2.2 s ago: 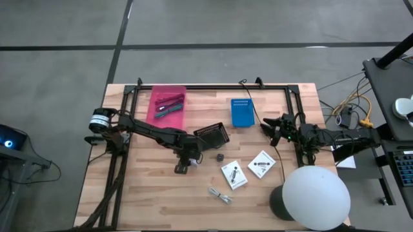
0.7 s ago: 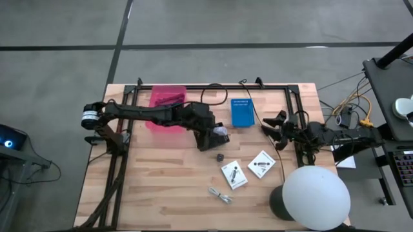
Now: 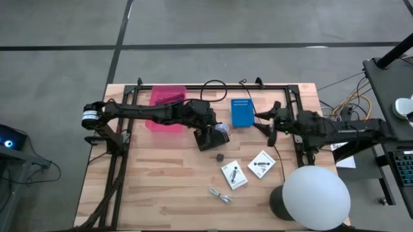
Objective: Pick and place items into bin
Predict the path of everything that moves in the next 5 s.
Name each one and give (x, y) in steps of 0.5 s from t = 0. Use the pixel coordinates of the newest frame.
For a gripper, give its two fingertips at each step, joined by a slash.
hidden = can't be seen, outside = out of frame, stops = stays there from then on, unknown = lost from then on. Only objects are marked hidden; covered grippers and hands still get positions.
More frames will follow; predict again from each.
white charger: (221, 128) (221, 123) (220, 122) (220, 122) (221, 120) (221, 118) (224, 114) (233, 107) (239, 103) hidden hidden
robot's left gripper: (220, 126)/(220, 130) (219, 121)/(220, 126) (219, 121)/(220, 126) (219, 121)/(220, 126) (219, 118)/(220, 123) (219, 116)/(220, 122) (214, 114)/(215, 120) (205, 113)/(207, 121) (204, 112)/(207, 121) (204, 113)/(206, 121) (206, 116)/(209, 124)
robot's right gripper: (251, 123)/(253, 115) (235, 123)/(236, 115) (225, 129)/(225, 118) (221, 129)/(221, 118) (222, 124)/(222, 118) (222, 121)/(222, 117) (228, 114)/(229, 110) (236, 107)/(238, 104) (241, 109)/(242, 106) (241, 113)/(243, 109) (240, 108)/(245, 101)

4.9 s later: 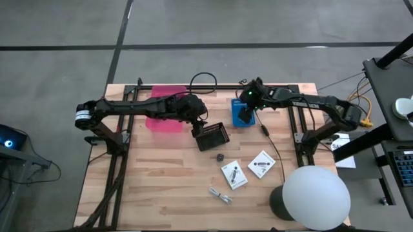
black charger: (220, 157) (220, 157) (220, 157) (220, 157) (220, 157) (220, 157) (220, 157) (223, 154) (226, 139) (223, 114) (222, 101)
robot's left gripper: (204, 114)/(207, 122) (221, 132)/(220, 141) (223, 146)/(222, 155) (226, 150)/(223, 162) (223, 150)/(220, 163) (221, 152)/(218, 164) (221, 152)/(219, 161) (223, 152)/(222, 157) (226, 134)/(227, 139) (216, 108)/(218, 113) (216, 97)/(218, 100)
robot's right gripper: (240, 109)/(244, 102) (242, 99)/(247, 93) (242, 100)/(247, 93) (242, 100)/(248, 94) (242, 101)/(248, 94) (242, 101)/(248, 94) (242, 100)/(248, 94) (242, 100)/(248, 94) (238, 105)/(241, 97) (243, 103)/(244, 91) (240, 107)/(240, 95)

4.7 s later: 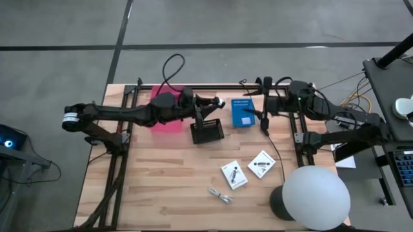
black charger: (220, 102) (223, 100) (225, 97) (226, 97) (226, 97) (225, 95) (225, 93) (226, 89) (230, 88) (234, 96) (238, 103)
robot's left gripper: (216, 100)/(218, 104) (219, 96)/(220, 100) (221, 96)/(222, 99) (222, 95)/(223, 99) (222, 95)/(223, 99) (221, 94)/(223, 97) (221, 94)/(222, 97) (220, 91)/(223, 98) stops
robot's right gripper: (241, 108)/(242, 96) (239, 106)/(240, 94) (235, 108)/(236, 92) (228, 105)/(230, 90) (223, 103)/(225, 90) (223, 100)/(225, 90) (223, 98)/(224, 91) (226, 91)/(227, 85) (231, 88)/(232, 82) (238, 94)/(239, 89) (240, 104)/(241, 100)

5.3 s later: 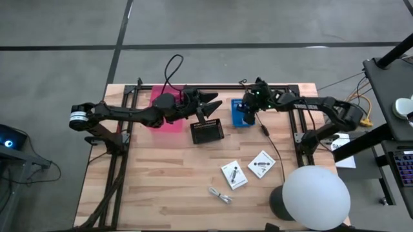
bundled white cable: (220, 195) (220, 195) (220, 195) (220, 195) (220, 195) (220, 195) (220, 195) (220, 195) (220, 196) (219, 190) (214, 176)
robot's left gripper: (218, 93)/(221, 101) (218, 95)/(222, 102) (219, 97)/(222, 104) (223, 125)/(222, 135) (218, 154)/(216, 166) (218, 180)/(213, 192) (218, 188)/(214, 199) (215, 183)/(211, 194) (215, 186)/(213, 193) (216, 192)/(215, 196) (206, 186)/(206, 187)
robot's right gripper: (239, 110)/(240, 106) (241, 115)/(242, 110) (240, 113)/(242, 107) (243, 98)/(246, 92) (247, 93)/(249, 87) stops

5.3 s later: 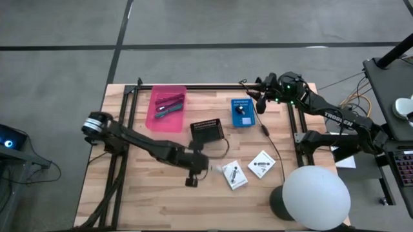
bundled white cable: (212, 168) (206, 142) (194, 121) (175, 118) (165, 119) (162, 120) stops
robot's left gripper: (207, 167)/(206, 168) (208, 135)/(208, 136) (188, 122)/(188, 123) (169, 117)/(169, 118) (163, 121)/(164, 122) (166, 116)/(168, 121) (189, 104)/(191, 110) (213, 109)/(213, 117) (209, 106)/(210, 113) (192, 106)/(193, 114) (201, 124)/(200, 131)
robot's right gripper: (246, 92)/(248, 88) (240, 99)/(242, 91) (239, 102)/(240, 92) (238, 102)/(239, 93) (238, 102)/(239, 93) (238, 102)/(239, 93) (238, 103)/(239, 93) (238, 107)/(240, 100) (238, 128)/(237, 125) (237, 134)/(239, 133) (236, 133)/(238, 131)

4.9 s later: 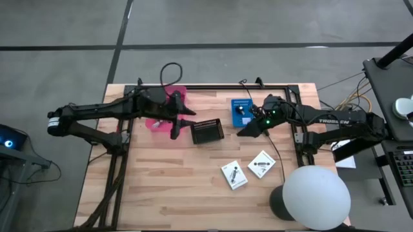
robot's left gripper: (196, 115)/(197, 123) (217, 153)/(213, 160) (234, 166)/(231, 173) (224, 159)/(222, 166) (218, 159)/(217, 166) (203, 157)/(201, 164) (185, 150)/(183, 157) (176, 138)/(175, 146) (171, 134)/(171, 142) stops
robot's right gripper: (236, 134)/(239, 132) (237, 113)/(241, 110) (243, 103)/(247, 100) (247, 136)/(246, 128) (247, 157)/(244, 150) (243, 164)/(243, 164) (241, 167)/(241, 167) (241, 167)/(241, 167) (234, 171)/(234, 171) (225, 171)/(225, 171) (236, 169)/(236, 169)

